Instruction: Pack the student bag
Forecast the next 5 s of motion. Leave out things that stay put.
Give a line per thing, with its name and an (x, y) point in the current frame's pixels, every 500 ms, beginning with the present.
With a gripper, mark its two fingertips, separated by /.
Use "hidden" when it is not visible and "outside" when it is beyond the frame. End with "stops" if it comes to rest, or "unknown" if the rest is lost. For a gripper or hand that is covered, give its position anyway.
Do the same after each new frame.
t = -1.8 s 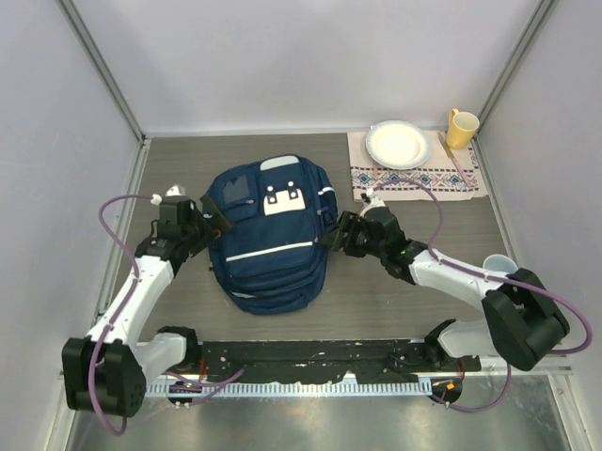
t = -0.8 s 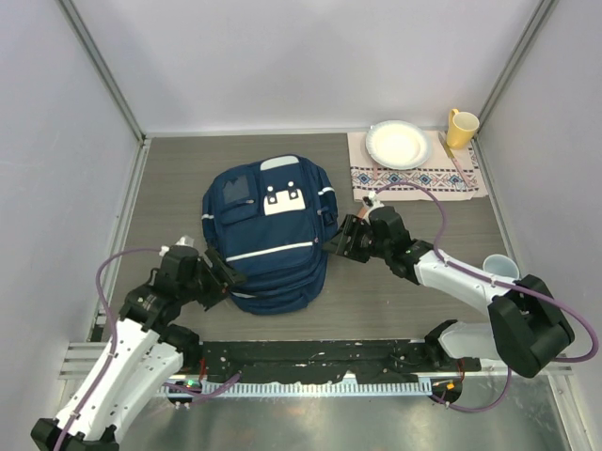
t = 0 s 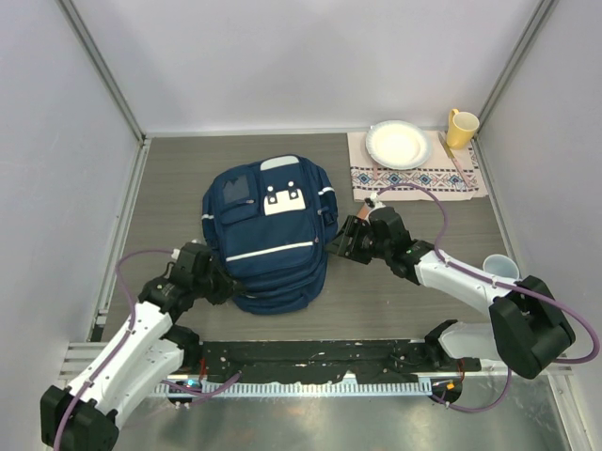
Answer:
navy blue backpack: (270, 233) (270, 233) (270, 233) (268, 227) (264, 205) (264, 204) (264, 204) (259, 207) (241, 215) (232, 218) (231, 216)
robot's left gripper: (244, 288)/(245, 288) (244, 294)/(248, 289) (222, 279)/(243, 261) (206, 277)/(235, 262) (197, 264)/(223, 244) (203, 248)/(219, 228) (211, 235)/(217, 226) (216, 239)/(216, 239) (214, 271)/(214, 271) (214, 268)/(214, 268) (214, 265)/(214, 265)
robot's right gripper: (326, 248)/(340, 253) (326, 249)/(340, 254) (321, 244)/(336, 251) (321, 237)/(322, 237) (318, 196)/(332, 197) (329, 203)/(349, 208) (319, 225)/(337, 232) (310, 227)/(328, 237) (292, 199)/(310, 208) (280, 257)/(300, 252) (276, 278)/(297, 269)

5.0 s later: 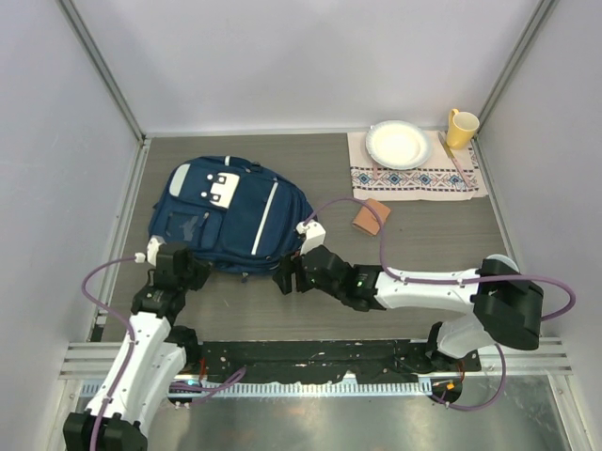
robot's left gripper: (214, 264)/(214, 264) (213, 260)/(213, 260) (214, 261)/(214, 261) (216, 261)/(216, 261) (217, 260)/(217, 260) (216, 261)/(216, 261) (209, 263)/(213, 260) (209, 241)/(234, 233) (265, 250)/(289, 262) (281, 261)/(298, 274) (288, 264)/(294, 269)
robot's right gripper: (275, 277)/(296, 269) (263, 283)/(278, 277) (238, 280)/(255, 272) (243, 270)/(254, 265) (252, 268)/(255, 266) (277, 269)/(277, 269) (297, 264)/(297, 264) (299, 269)/(299, 269) (302, 264)/(302, 264) stops

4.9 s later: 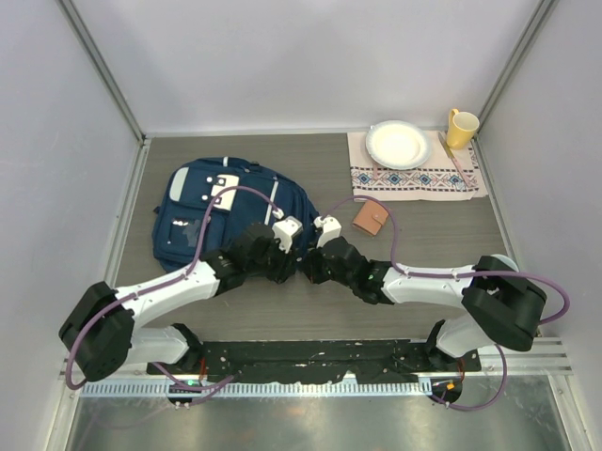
navy blue backpack: (232, 219) (233, 218) (232, 223) (230, 227) (229, 231) (229, 232) (228, 235) (234, 238) (239, 246) (242, 247) (244, 248)
robot's left gripper: (288, 264)/(295, 270) (290, 268)/(290, 268) (279, 274)/(279, 274) (252, 284)/(259, 283) (287, 266)/(299, 269) (301, 273)/(302, 273) (287, 276)/(287, 276) (260, 297)/(260, 297) (273, 269)/(286, 271) (302, 269)/(315, 274) (306, 267)/(320, 274)
robot's right gripper: (303, 265)/(303, 265) (307, 264)/(307, 264) (315, 246)/(315, 246) (314, 249)/(314, 249) (313, 260)/(313, 260) (315, 260)/(315, 260) (313, 253)/(313, 253) (314, 237)/(314, 237) (319, 255)/(319, 255) (324, 257)/(324, 257) (326, 257)/(326, 257)

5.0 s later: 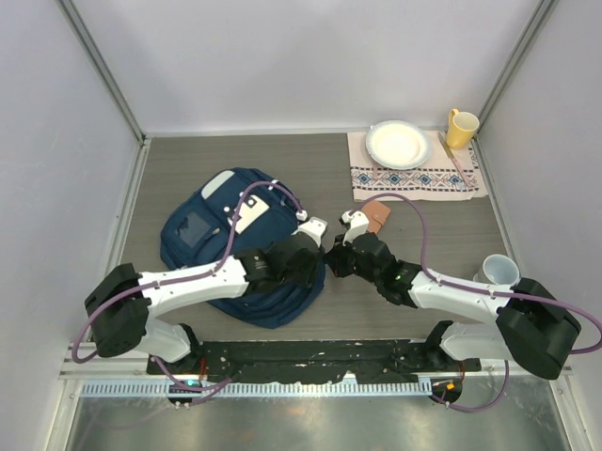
navy blue backpack: (244, 248) (241, 249) (234, 249) (227, 250) (244, 243) (256, 238) (256, 238) (261, 237) (273, 226) stops
robot's left gripper: (307, 268)/(316, 273) (296, 277)/(296, 277) (268, 296)/(268, 296) (253, 297)/(253, 297) (272, 294)/(272, 294) (247, 283)/(275, 283) (243, 289)/(272, 284) (242, 297)/(270, 287) (224, 272)/(252, 261) (213, 257)/(242, 247) (203, 246)/(232, 235)
robot's right gripper: (326, 257)/(326, 257) (322, 258)/(322, 258) (305, 246)/(305, 246) (292, 233)/(292, 233) (321, 234)/(321, 234) (329, 230)/(346, 229) (312, 199)/(329, 202) (319, 212)/(319, 212) (327, 226)/(327, 226) (314, 249)/(324, 250) (315, 248)/(331, 247)

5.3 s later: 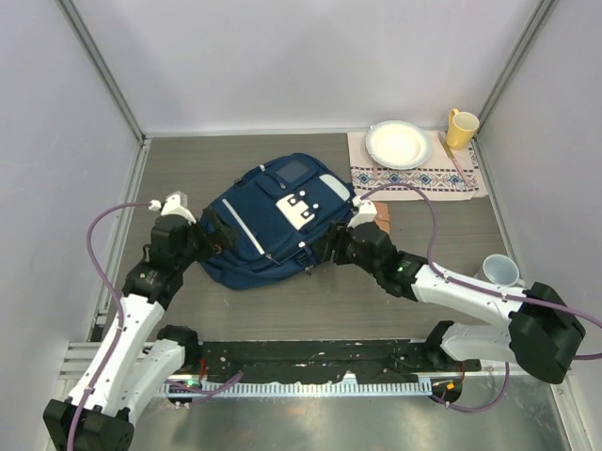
robot's left gripper: (209, 243)/(236, 231) (223, 233)/(247, 219) (223, 236)/(245, 221) (248, 253)/(271, 240) (257, 261)/(276, 248) (266, 262)/(282, 252) (274, 261)/(283, 255) (276, 262)/(282, 258) (274, 260)/(276, 259) stops
robot's right gripper: (314, 244)/(330, 244) (304, 217)/(328, 218) (308, 224)/(333, 226) (294, 223)/(317, 225) (297, 215)/(319, 217) (298, 217)/(319, 220) (299, 219)/(320, 222) (298, 220)/(319, 222) (295, 222)/(315, 224) (295, 226)/(314, 229) (294, 229)/(313, 231)

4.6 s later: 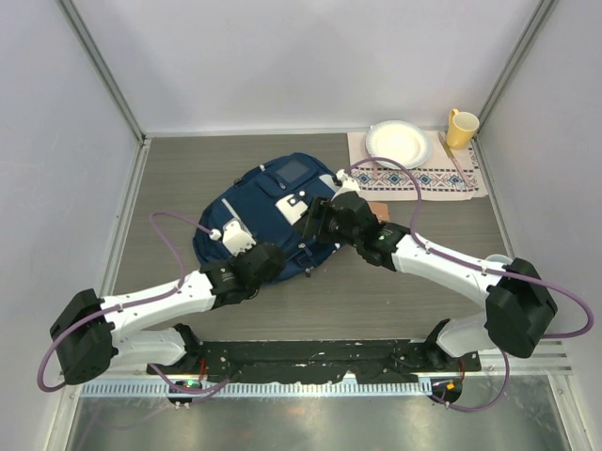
navy blue backpack: (274, 223) (274, 223) (274, 223) (275, 223) (274, 224) (273, 225) (252, 225) (243, 231) stops
robot's left gripper: (270, 259)/(274, 256) (272, 261)/(275, 259) (272, 260)/(272, 260) (270, 260)/(270, 260) (265, 264)/(265, 264) (245, 270)/(245, 270) (246, 274)/(246, 274) (266, 274)/(266, 274) (269, 273)/(269, 273) (273, 272)/(273, 272) (276, 271)/(276, 271)
robot's right gripper: (294, 227)/(314, 230) (294, 229)/(313, 231) (287, 233)/(304, 235) (278, 240)/(292, 242) (282, 240)/(282, 240) (282, 240)/(282, 240) (268, 233)/(268, 233) (284, 212)/(300, 212) (272, 232)/(285, 235) (268, 242)/(282, 245) (275, 247)/(277, 247)

